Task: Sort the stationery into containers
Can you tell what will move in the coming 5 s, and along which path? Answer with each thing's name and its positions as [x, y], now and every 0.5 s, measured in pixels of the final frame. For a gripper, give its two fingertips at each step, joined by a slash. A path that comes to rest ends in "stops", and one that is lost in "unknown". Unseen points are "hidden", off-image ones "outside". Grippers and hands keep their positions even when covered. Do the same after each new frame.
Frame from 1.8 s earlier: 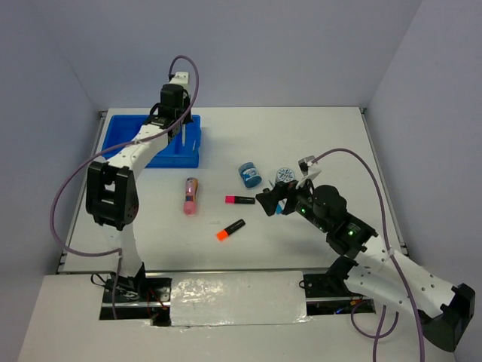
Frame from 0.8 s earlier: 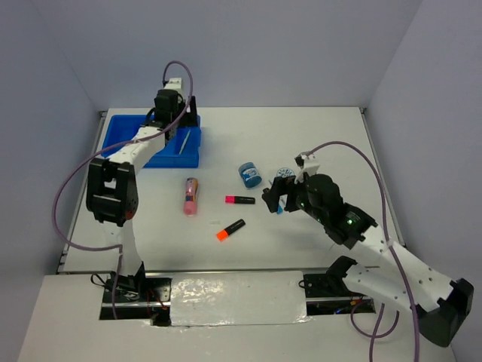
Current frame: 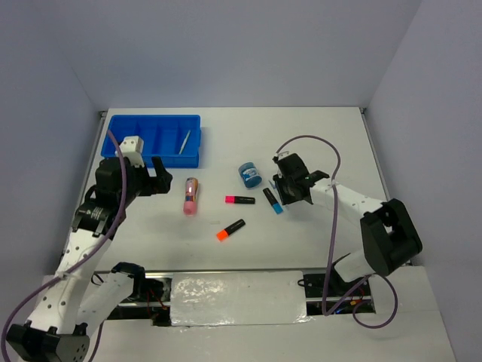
blue pen: [278, 195] [278, 195] [276, 195] [274, 189] [282, 165] [285, 184] [287, 189] [287, 193] stops
robot's left gripper: [145, 176]/[171, 175] [145, 175]/[171, 175] [146, 175]/[172, 175] [146, 175]/[171, 175] [157, 183]/[181, 180] [193, 199]/[216, 197] [198, 224]/[210, 209] [213, 225]/[223, 210] [211, 227]/[220, 215] [209, 227]/[217, 215] [208, 229]/[214, 220]
robot's right gripper: [283, 199]/[289, 197] [280, 199]/[286, 197] [277, 197]/[281, 195] [274, 194]/[276, 193] [282, 166]/[284, 165] [285, 186]/[287, 186] [286, 190]/[287, 189] [287, 193]/[288, 193] stops

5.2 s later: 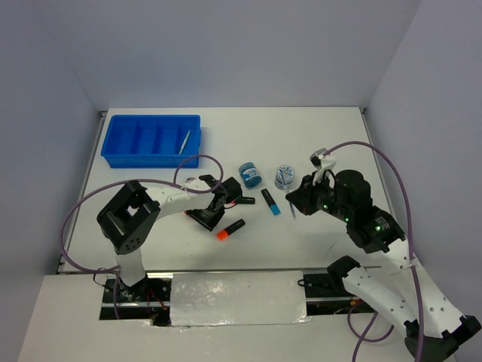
blue pen: [288, 195] [286, 196] [275, 204] [260, 210] [250, 211] [249, 209] [249, 208] [249, 205] [249, 199] [249, 195] [248, 193]
robot's left gripper: [209, 229]/[214, 222] [213, 224]/[215, 222] [233, 173]/[235, 172] [243, 171]/[244, 172] [243, 173]/[244, 174] [244, 174]/[245, 176] [244, 174]/[245, 175] [245, 172]/[246, 173] [244, 171]/[245, 172] [245, 170]/[248, 172] [250, 172]/[253, 175]
robot's right gripper: [287, 195]/[289, 194] [286, 197]/[287, 196] [276, 207]/[277, 206] [253, 216]/[254, 216] [250, 212]/[251, 211] [248, 211]/[249, 210] [248, 209]/[249, 208] [248, 206]/[248, 205] [251, 200]/[252, 198] [248, 197]/[249, 196] [247, 193]/[248, 192]

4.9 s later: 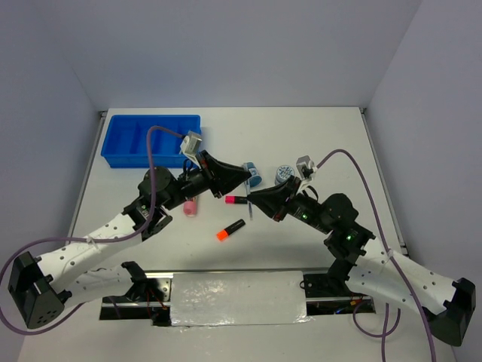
blue pen: [249, 193] [248, 192] [248, 192] [247, 192] [246, 191] [239, 192] [234, 185] [229, 177] [203, 149] [186, 132] [186, 139]
clear pen cap: [246, 170] [247, 170] [247, 170] [246, 170] [245, 169] [236, 170] [229, 165] [227, 158] hidden hidden hidden
robot's left gripper: [249, 171]/[250, 173] [254, 176]/[254, 177] [255, 180]/[256, 183] [245, 159]/[254, 168] [252, 164]/[253, 165] [243, 166]/[244, 168] [234, 169]/[239, 173] [237, 172]/[239, 173] [201, 131]/[204, 132] [188, 114]/[190, 114] [182, 126]/[194, 127]
robot's right gripper: [248, 194]/[248, 193] [247, 191]/[248, 189] [237, 196]/[238, 195] [237, 198]/[237, 197] [235, 197]/[236, 195] [230, 195]/[231, 193] [224, 192]/[225, 191] [219, 190]/[221, 188] [238, 204]/[256, 191] [252, 204]/[270, 191] [250, 209]/[267, 196]

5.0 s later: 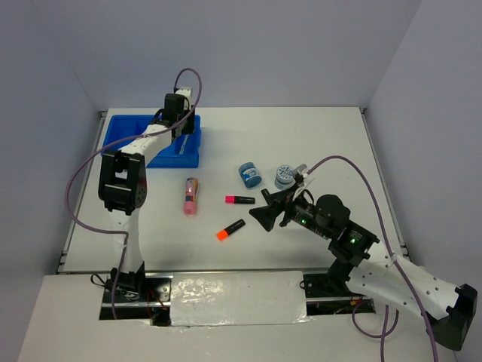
orange-capped black highlighter: [230, 229] [230, 229] [230, 229] [230, 229] [229, 228] [227, 224] [225, 220] [222, 201] [219, 195] [199, 167] [169, 133]
robot's left gripper: [182, 125]/[192, 126] [170, 111]/[194, 109] [184, 170]/[209, 164] [149, 193]/[176, 189] [144, 194]/[172, 191] [144, 194]/[172, 192] [173, 198]/[195, 196] [206, 194]/[219, 191] [220, 190]/[223, 190] [189, 137]/[194, 137] [166, 120]/[170, 121]
robot's right gripper: [250, 209]/[267, 196] [254, 207]/[272, 195] [257, 211]/[278, 198] [240, 238]/[248, 214] [229, 238]/[230, 217] [226, 227]/[227, 220] [221, 224]/[225, 218] [218, 205]/[224, 201] [219, 205]/[225, 201] [247, 196]/[265, 187] [267, 208]/[285, 197]

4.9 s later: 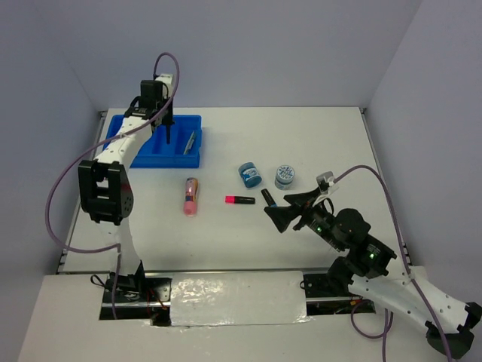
orange-capped black highlighter: [168, 132] [171, 139] [173, 143] [173, 143] [173, 143] [173, 143] [173, 143] [173, 143] hidden [173, 143] [173, 143]
pink-capped black highlighter: [240, 200] [240, 200] [240, 200] [240, 200] hidden [235, 212] [226, 208] [219, 199] hidden hidden [166, 139]
robot's left gripper: [166, 117]/[171, 118] [156, 122]/[172, 123] [145, 117]/[169, 111] [136, 186]/[161, 182] [134, 186]/[159, 182] [139, 185]/[163, 182] [190, 198]/[203, 194] [212, 191]/[222, 190] [209, 160]/[213, 160] [167, 117]/[171, 117] [155, 123]/[175, 126]
robot's right gripper: [265, 207]/[283, 196] [264, 212]/[283, 201] [248, 220]/[266, 203] [239, 213]/[249, 194] [236, 213]/[242, 198] [235, 212]/[238, 206] [220, 207]/[225, 202] [215, 202]/[221, 198] [211, 208]/[231, 195] [244, 213]/[263, 200] [257, 220]/[276, 206]

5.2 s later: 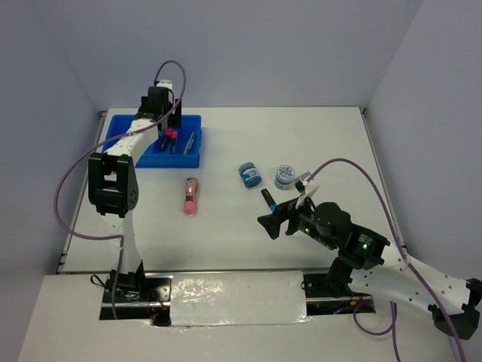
blue-capped black highlighter: [270, 201] [270, 201] [270, 201] [265, 200] [251, 201] [237, 203] [205, 169] [168, 131] [166, 142] [169, 143] hidden
robot's left gripper: [152, 119]/[174, 121] [137, 124]/[163, 119] [148, 183]/[172, 182] [149, 181]/[173, 181] [209, 192]/[223, 192] [236, 186]/[241, 186] [215, 139]/[219, 139] [165, 117]/[168, 117] [155, 124]/[173, 125] [141, 83]/[166, 80] [169, 174]/[192, 172]
robot's right gripper: [258, 218]/[279, 205] [271, 212]/[286, 207] [266, 208]/[278, 204] [267, 208]/[273, 206] [247, 210]/[254, 207] [232, 209]/[239, 205] [242, 208]/[264, 199] [266, 217]/[287, 207] [264, 225]/[284, 214] [255, 222]/[278, 214] [243, 223]/[267, 218]

